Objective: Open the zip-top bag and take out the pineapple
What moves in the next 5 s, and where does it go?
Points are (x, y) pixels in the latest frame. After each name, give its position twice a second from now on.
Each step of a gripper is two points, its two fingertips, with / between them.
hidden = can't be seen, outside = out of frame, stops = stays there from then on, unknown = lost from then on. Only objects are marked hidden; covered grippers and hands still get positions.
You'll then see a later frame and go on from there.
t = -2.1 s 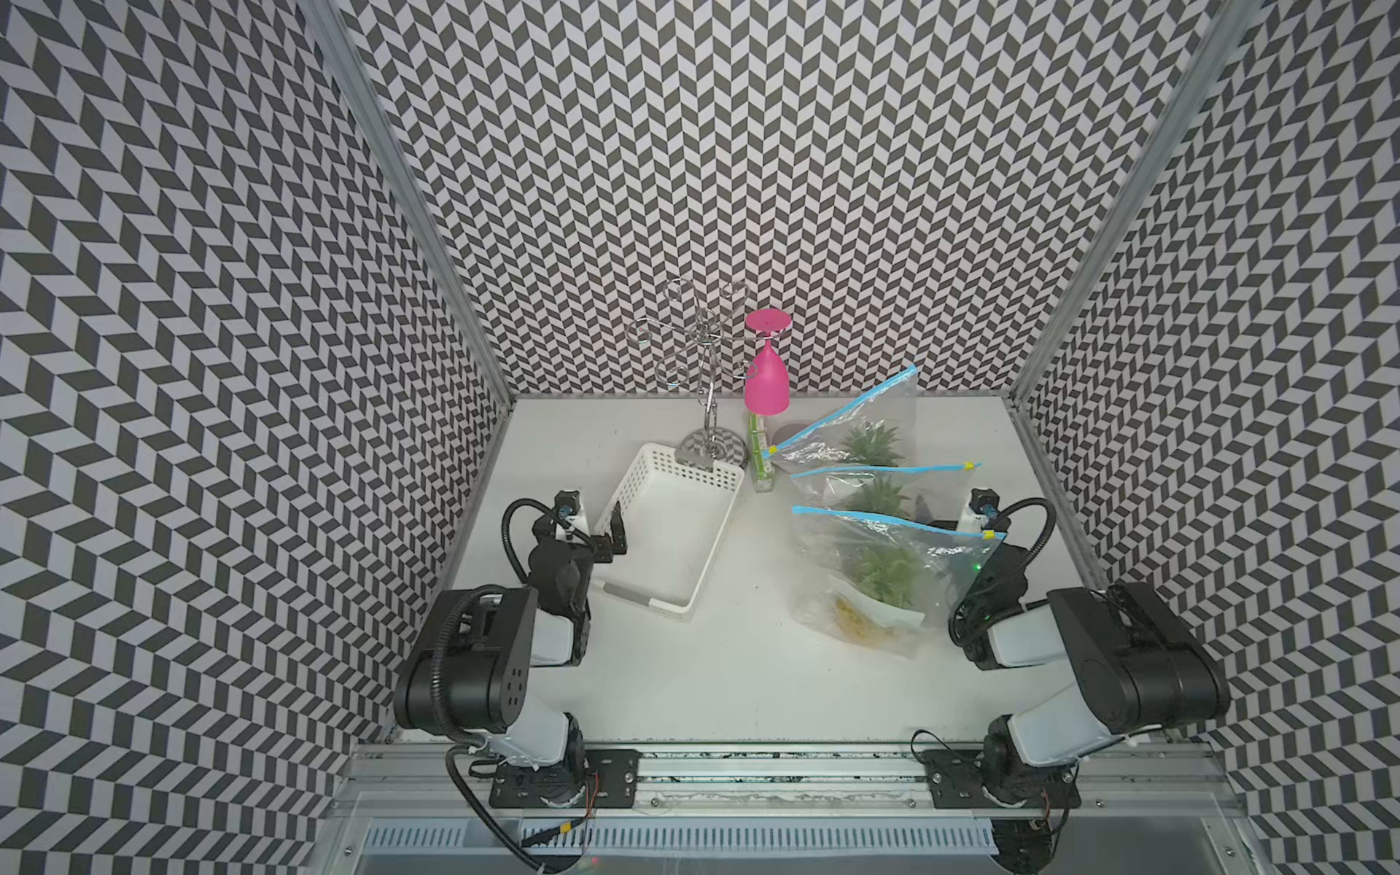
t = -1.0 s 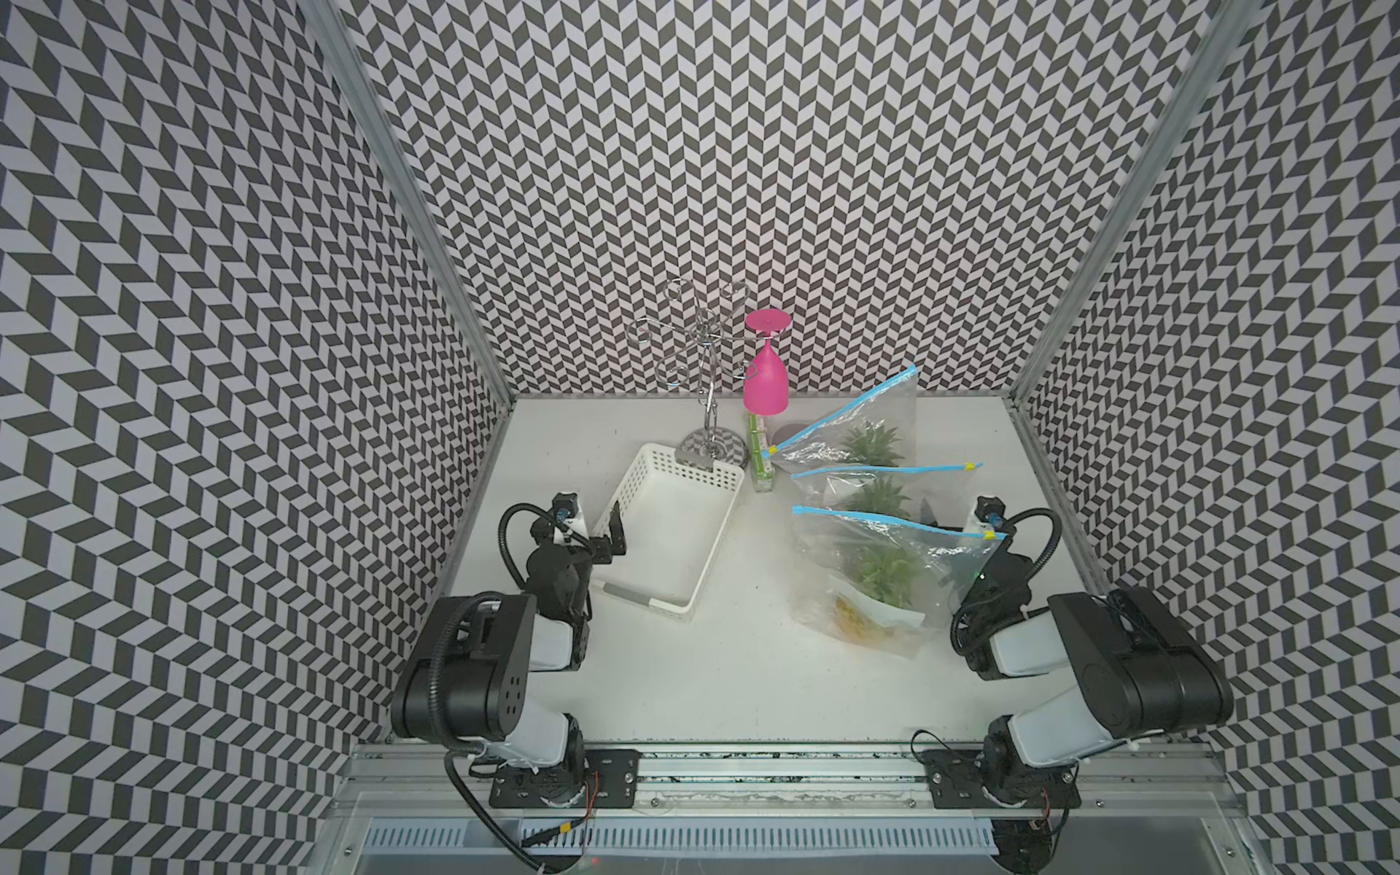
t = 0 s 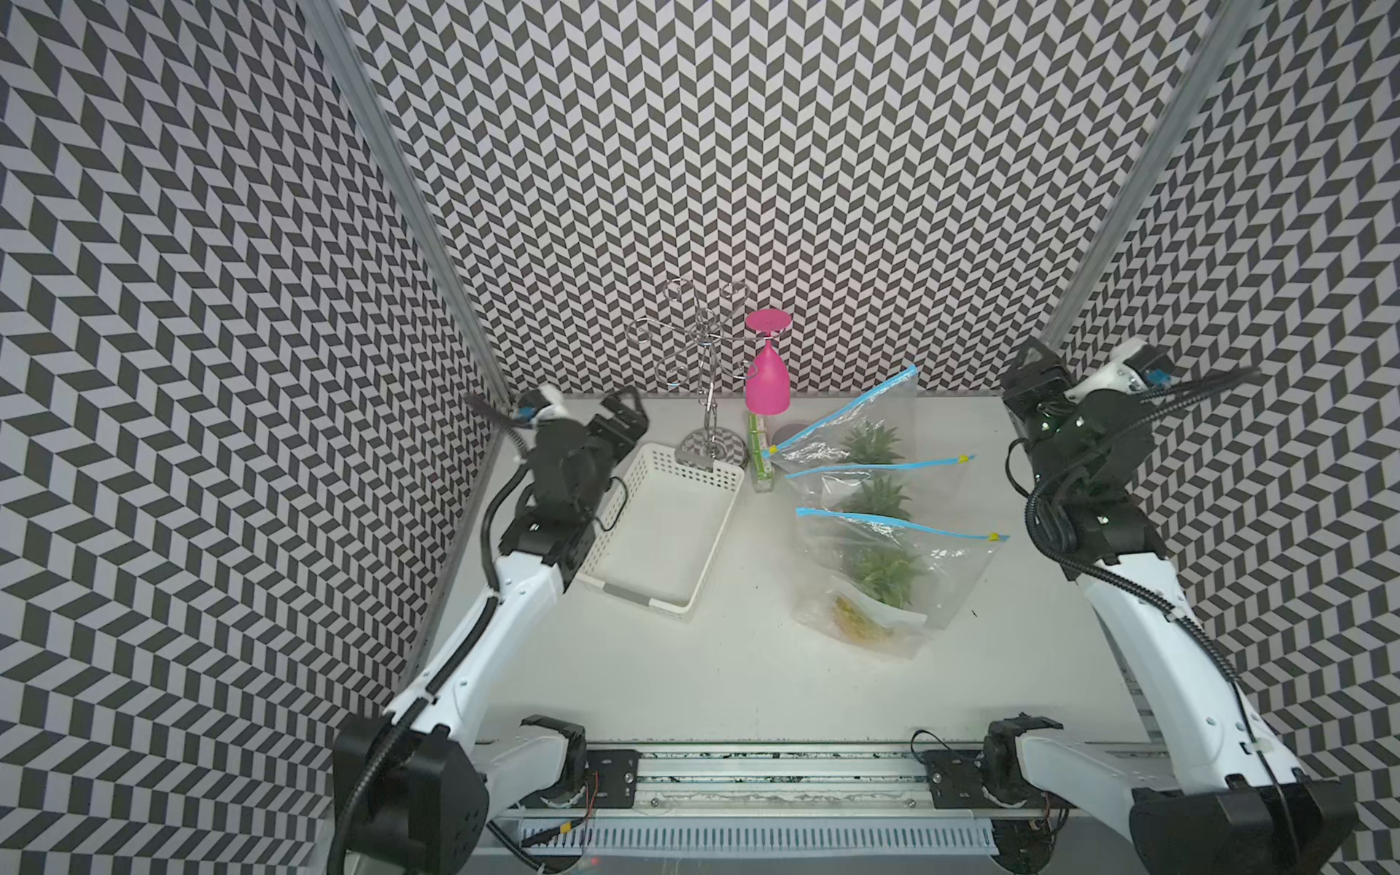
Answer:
pineapple: (873, 593) (873, 593) (873, 593) (862, 591) (819, 582) (777, 564) stops
clear zip-top bag with blue seal: (884, 575) (884, 575) (884, 575) (872, 570) (827, 557) (800, 547) (797, 546) (793, 545) (790, 545) (789, 547) (787, 558)
robot's left gripper: (604, 425)/(636, 390) (823, 516)/(847, 469) (839, 540)/(859, 490) (805, 502)/(807, 497) (752, 464)/(752, 464) (733, 460)/(734, 459) (719, 460)/(719, 459) (715, 463)/(715, 462) (712, 464)/(712, 463) (735, 477)/(751, 442) (849, 510)/(868, 479)
robot's right gripper: (1026, 342)/(1049, 367) (922, 435)/(953, 446) (928, 463)/(964, 467) (914, 481)/(944, 481) (901, 513)/(922, 504) (894, 552)/(908, 538) (879, 537)/(892, 522) (872, 527)/(879, 518) (869, 519)/(872, 515) (862, 520)/(863, 519) (837, 533)/(838, 531)

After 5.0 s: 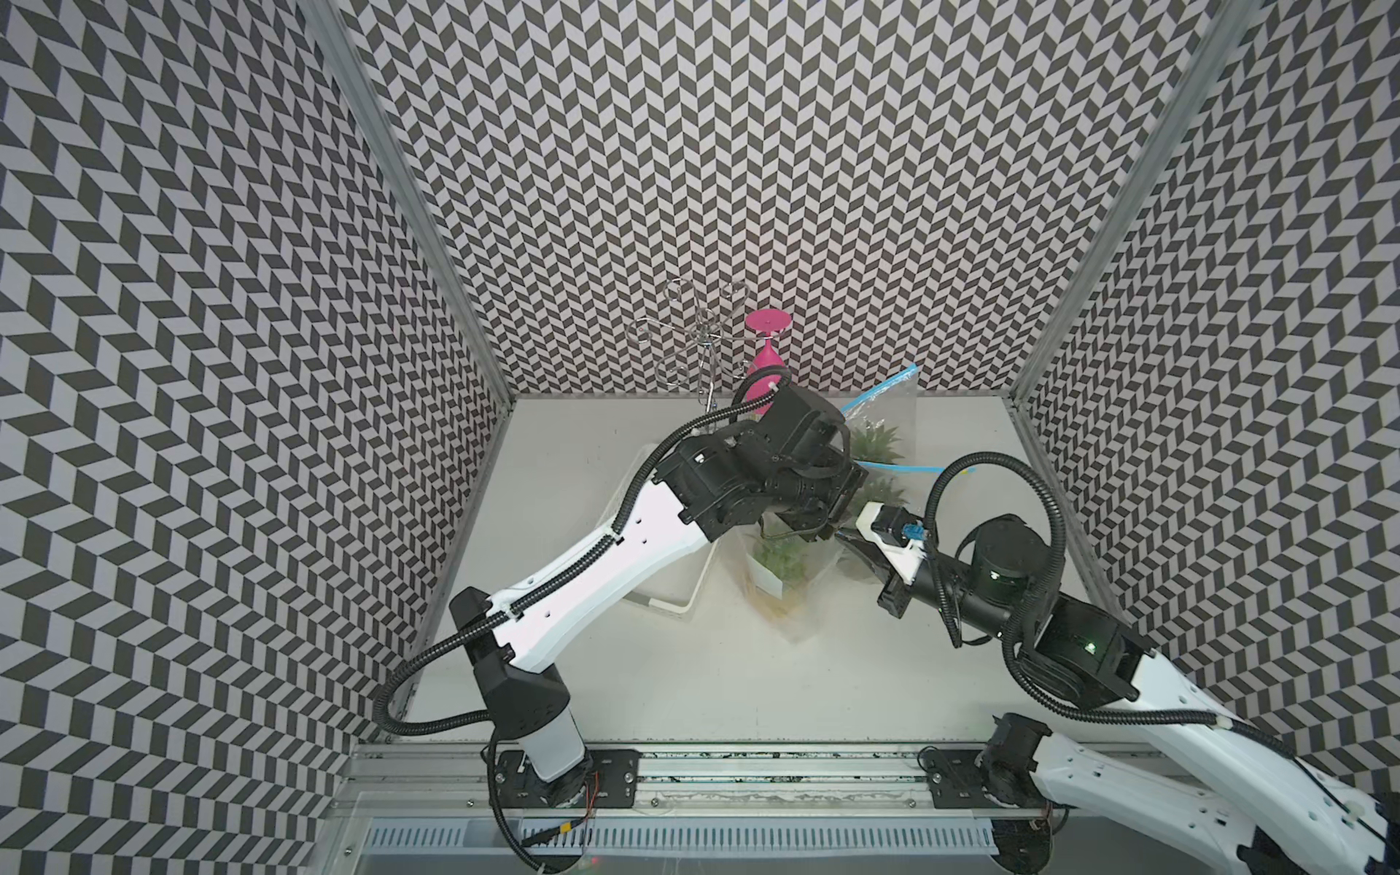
robot's left gripper: (849, 510)/(868, 479) (826, 512)/(845, 478) (835, 527)/(845, 511) (835, 521)/(838, 517) (748, 476)/(752, 469) (717, 468)/(729, 444) (800, 519)/(815, 498) (799, 504)/(802, 501) (761, 487)/(763, 484) (719, 462)/(721, 459) (728, 460)/(730, 458)
robot's right gripper: (837, 533)/(838, 531) (843, 525)/(844, 523) (841, 526)/(842, 524) (842, 532)/(843, 530) (858, 538)/(859, 537) (861, 540)/(862, 539) (855, 540)/(856, 539) (855, 540)/(856, 539) (859, 544)/(861, 542) (862, 546)/(863, 544) (853, 555)/(854, 553)

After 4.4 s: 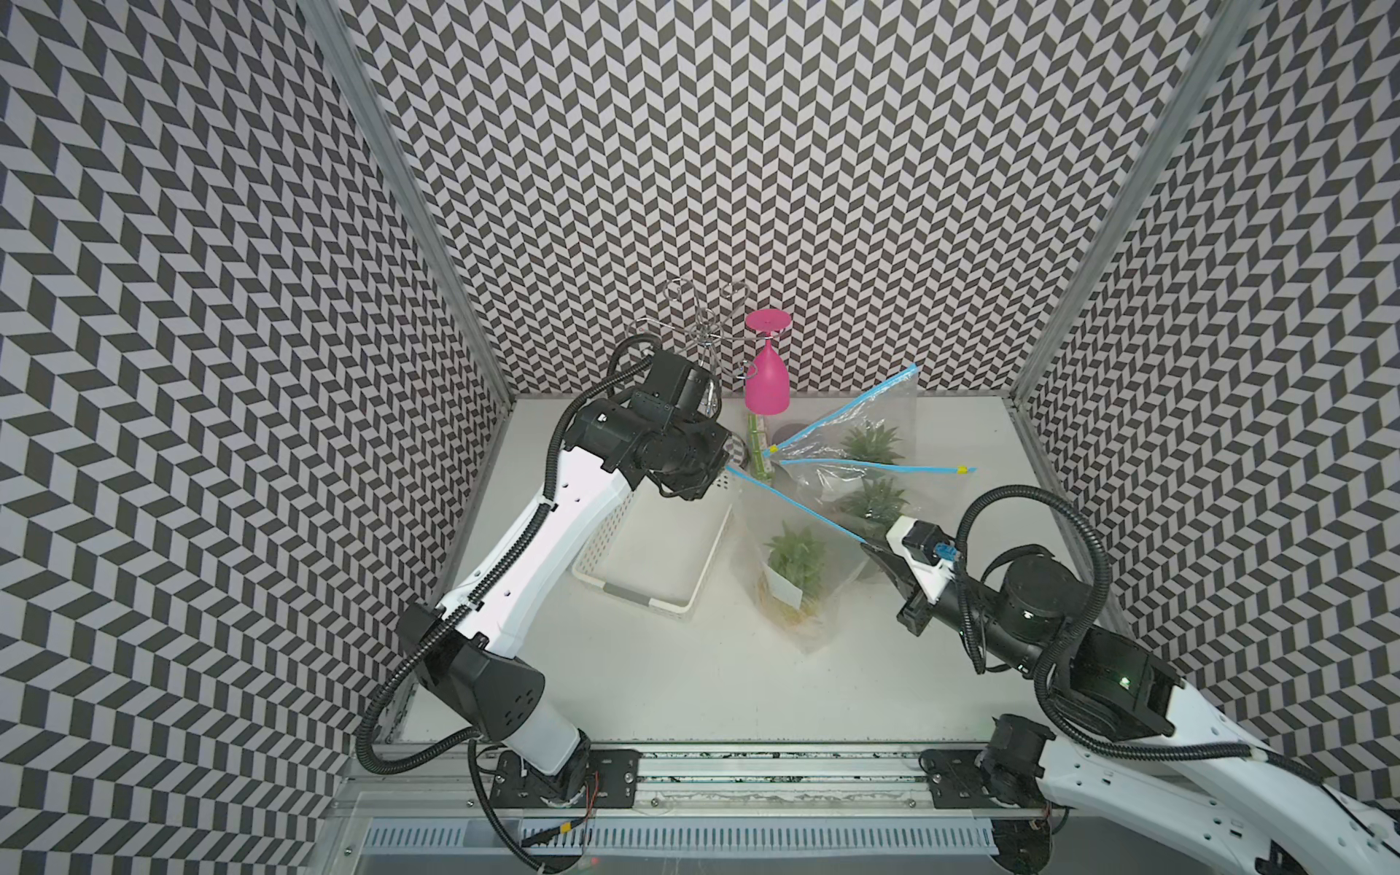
robot's left gripper: (722, 463)/(723, 461) (723, 460)/(725, 457) (742, 465)/(744, 463) (741, 468)/(743, 465) (742, 473)/(745, 471) (745, 478)/(748, 475) (753, 486)/(755, 484) (749, 517)/(752, 514) (751, 523)/(754, 521) stops
robot's right gripper: (862, 545)/(863, 543) (857, 553)/(858, 552) (844, 550)/(845, 548) (839, 513)/(841, 512) (800, 520)/(801, 519) (812, 509)/(813, 508) (811, 529)/(818, 526) (777, 553)/(809, 544) (772, 555)/(814, 546) (764, 555)/(807, 546) (776, 554)/(826, 542)

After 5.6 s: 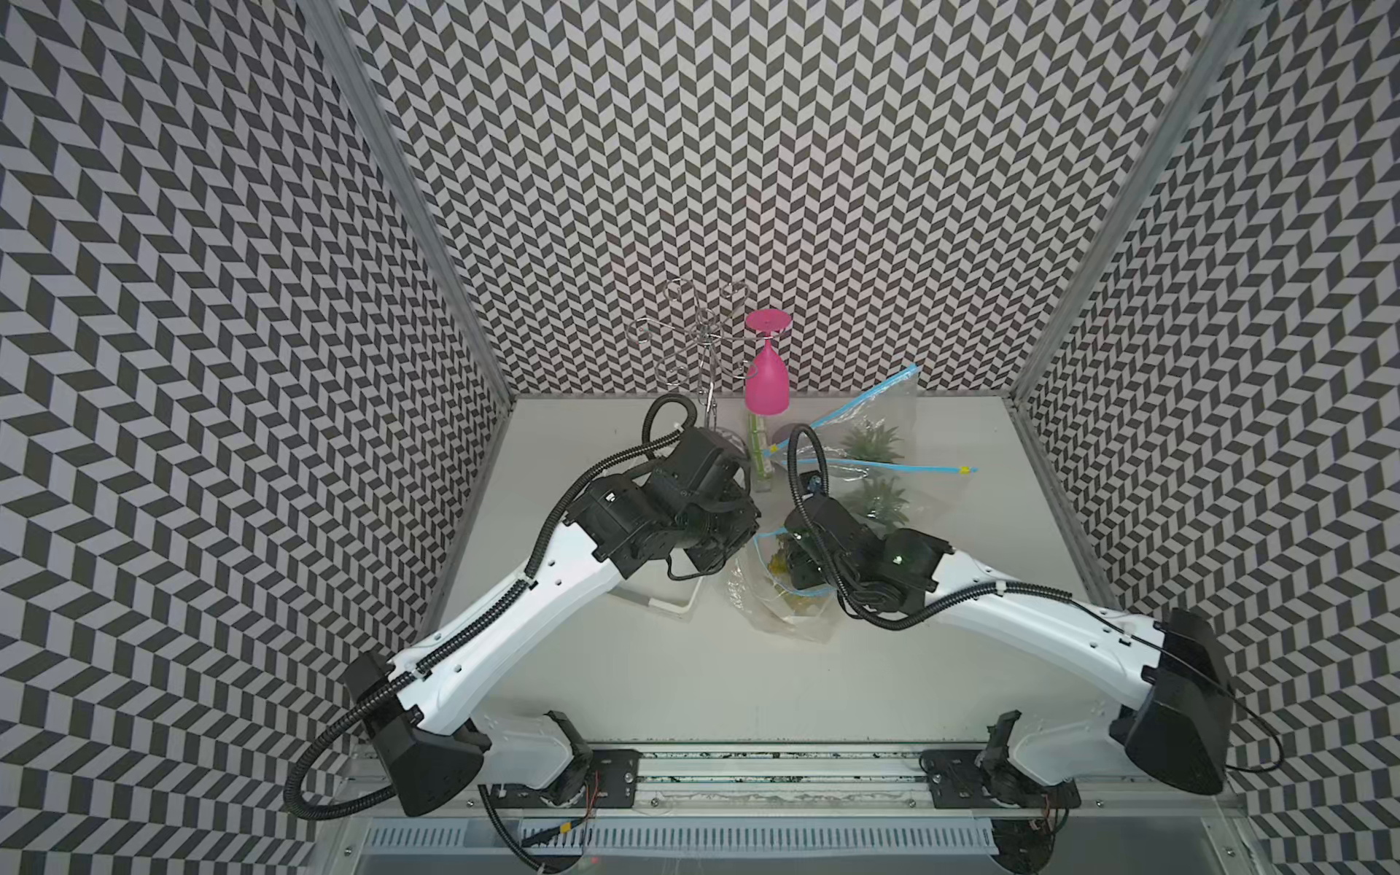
pineapple: (798, 573) (792, 539) (786, 504) (780, 478) (773, 483) (764, 476) (775, 438) (803, 396) (810, 398) (801, 418) (824, 431)
clear zip-top bag with blue seal: (785, 577) (777, 539) (770, 501) (762, 472) (758, 483) (754, 482) (749, 469) (745, 449) (753, 447) (763, 466) (709, 490)
robot's left gripper: (753, 529)/(756, 527) (733, 521)/(766, 488) (662, 472)/(688, 423) (676, 491)/(692, 428) (687, 506)/(701, 451) (684, 485)/(684, 484) (663, 476)/(663, 475) (641, 455)/(642, 454) (649, 429)/(649, 428) (649, 447)/(650, 446) (611, 436)/(611, 436)
robot's right gripper: (786, 549)/(813, 541) (797, 549)/(804, 546) (805, 464)/(812, 462) (794, 449)/(801, 447) (778, 464)/(784, 461) (782, 450)/(787, 447) (812, 415)/(818, 412) (841, 375)/(847, 372) (841, 383)/(846, 381) (829, 387)/(834, 385) (858, 400)/(864, 397)

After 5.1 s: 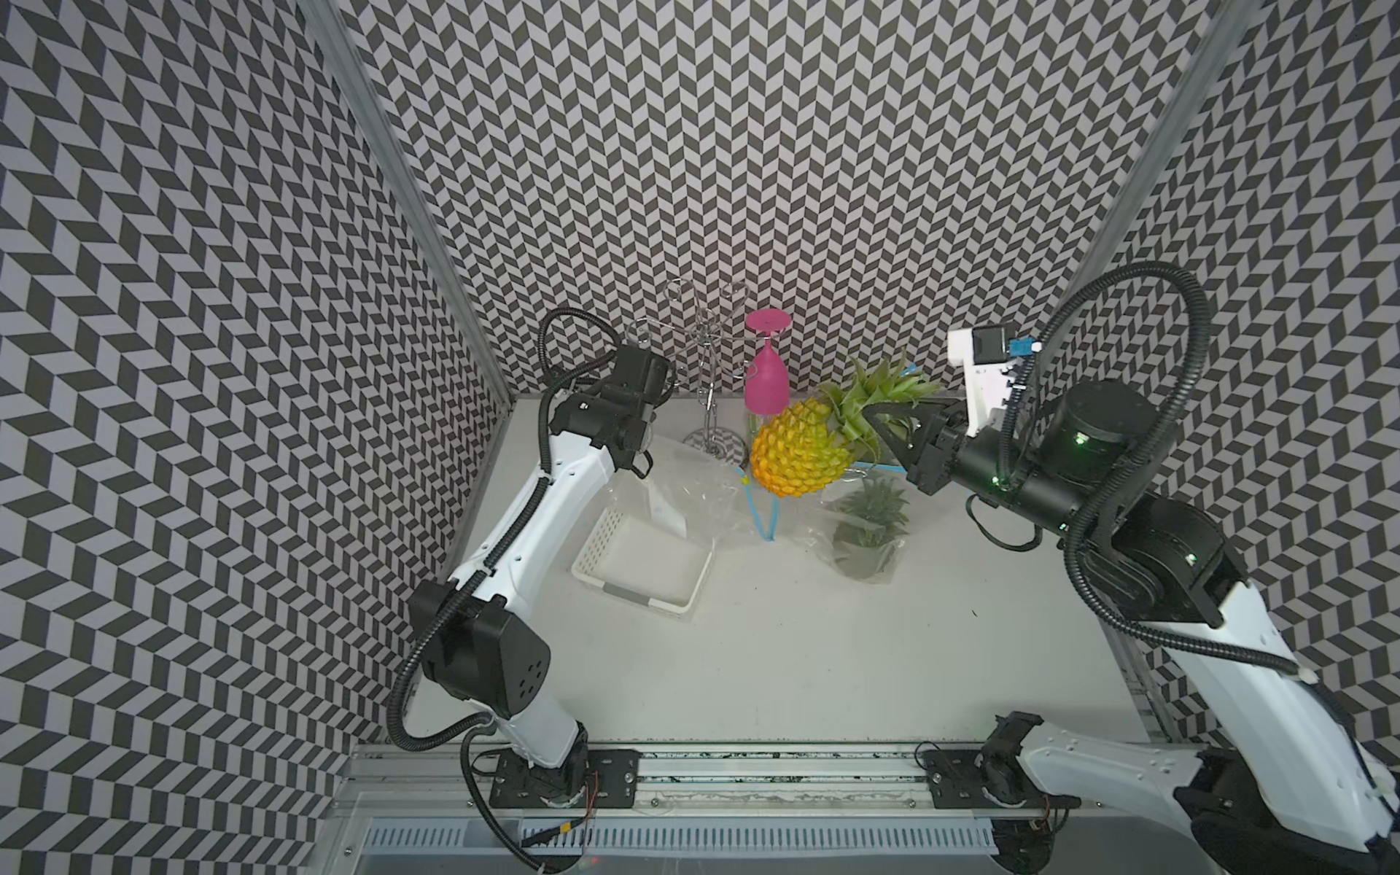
pineapple: (829, 433) (768, 442) (720, 460) (672, 479) stops
clear zip-top bag with blue seal: (698, 494) (682, 501) (664, 526) (645, 551) (653, 554) (663, 556) (683, 532) (735, 423) (796, 293) (834, 338) (871, 384)
robot's left gripper: (608, 426)/(608, 425) (610, 381)/(610, 380) (575, 417)/(576, 417) (564, 434)/(565, 434) (570, 440)/(571, 439) (602, 430)/(603, 429) (637, 403)/(638, 403) (648, 396)/(649, 396) (617, 353)/(655, 327) (758, 425)/(792, 418) (759, 434)/(793, 424)
robot's right gripper: (868, 404)/(873, 402) (787, 414)/(794, 412) (694, 477)/(700, 473) (677, 469)/(684, 466) (658, 462)/(686, 449) (682, 431)/(723, 414) (703, 493)/(737, 446) (700, 510)/(702, 508) (888, 306)/(889, 306) (963, 326)/(964, 327) (932, 397)/(945, 412)

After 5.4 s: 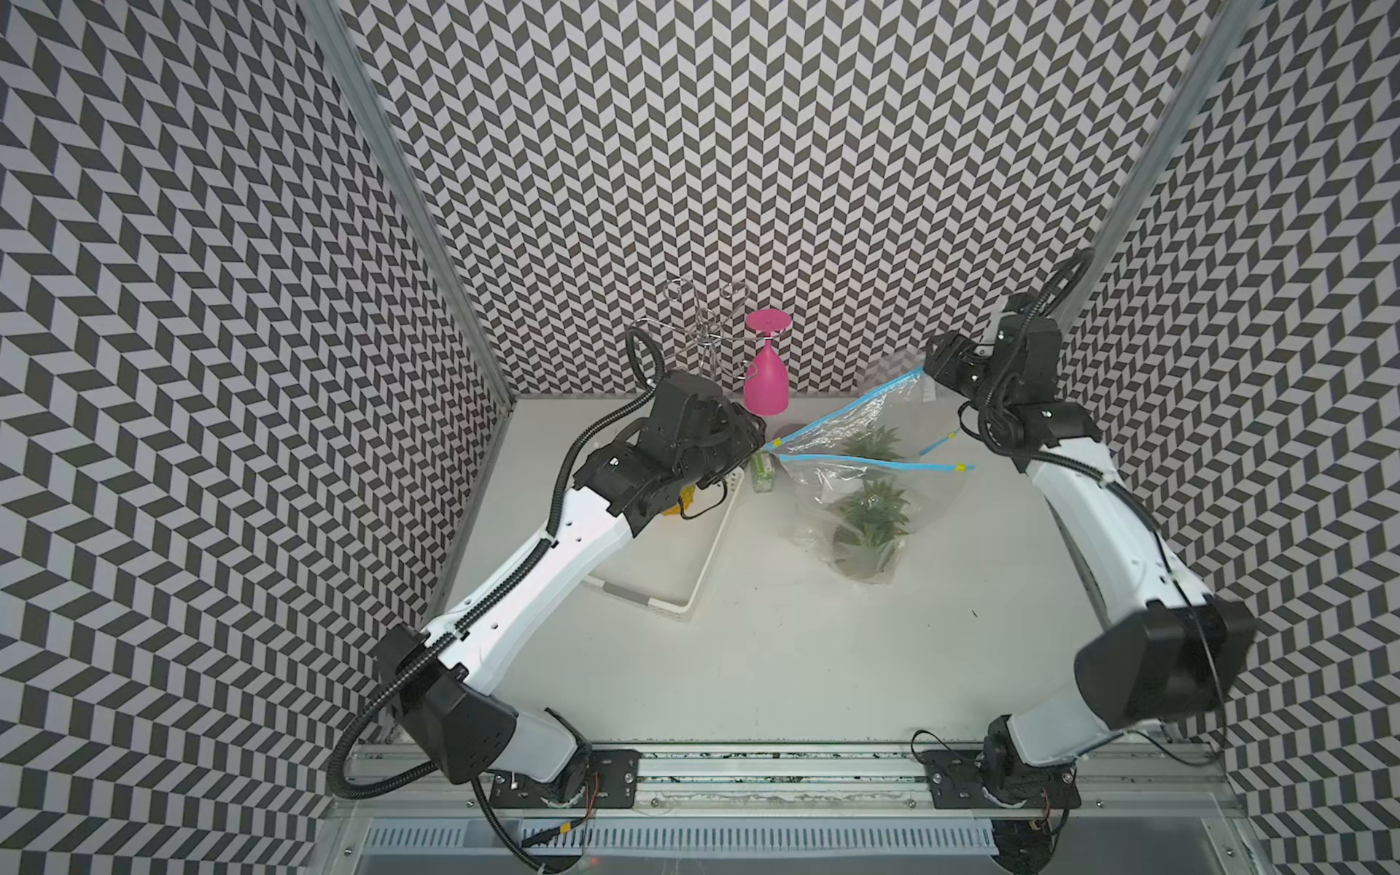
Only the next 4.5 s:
clear zip-top bag with blue seal: (871, 516) (868, 517) (866, 518) (853, 518) (808, 518) (800, 516) stops
pineapple: (868, 529) (868, 529) (867, 529) (855, 530) (811, 533) stops
robot's left gripper: (740, 444)/(765, 423) (789, 481)/(808, 445) (805, 495)/(822, 458) (776, 472)/(777, 472) (728, 461)/(729, 460) (722, 460)/(723, 460) (721, 460)/(721, 460) (719, 459)/(719, 458) (718, 457)/(719, 457) (713, 457)/(728, 431)
robot's right gripper: (929, 342)/(959, 357) (931, 404)/(967, 408) (934, 438)/(973, 440) (932, 451)/(956, 449) (886, 506)/(900, 494) (863, 482)/(877, 467) (859, 469)/(863, 465) (856, 466)/(871, 450) (854, 462)/(858, 457) (854, 461)/(855, 460)

